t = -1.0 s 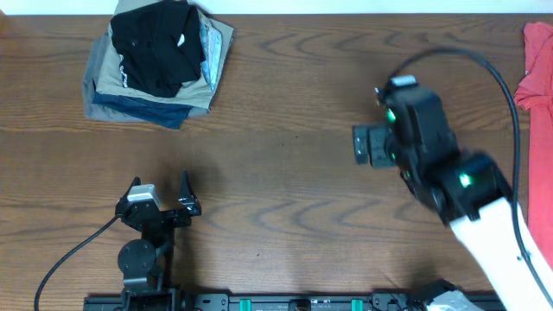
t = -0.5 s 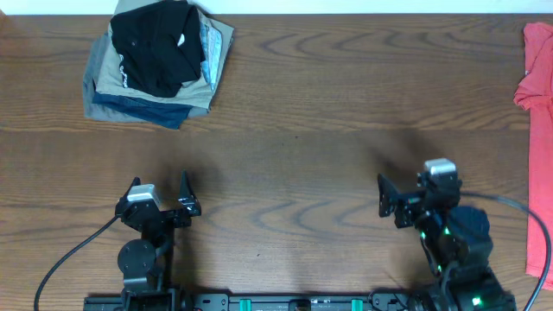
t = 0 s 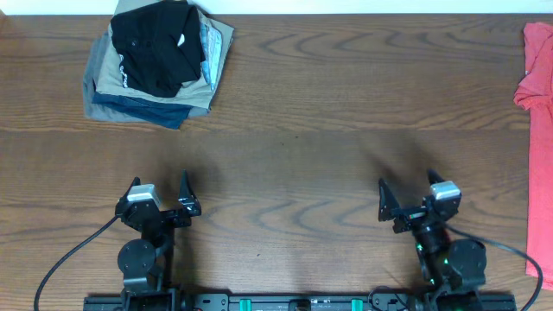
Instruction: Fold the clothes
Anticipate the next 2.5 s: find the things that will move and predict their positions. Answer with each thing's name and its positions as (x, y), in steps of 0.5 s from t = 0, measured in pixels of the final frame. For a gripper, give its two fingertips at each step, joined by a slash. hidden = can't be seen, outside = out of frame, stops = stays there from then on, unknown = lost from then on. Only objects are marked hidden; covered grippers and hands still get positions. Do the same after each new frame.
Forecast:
robot's right gripper: (382, 179)/(427, 169) (394, 175)/(439, 172) stops

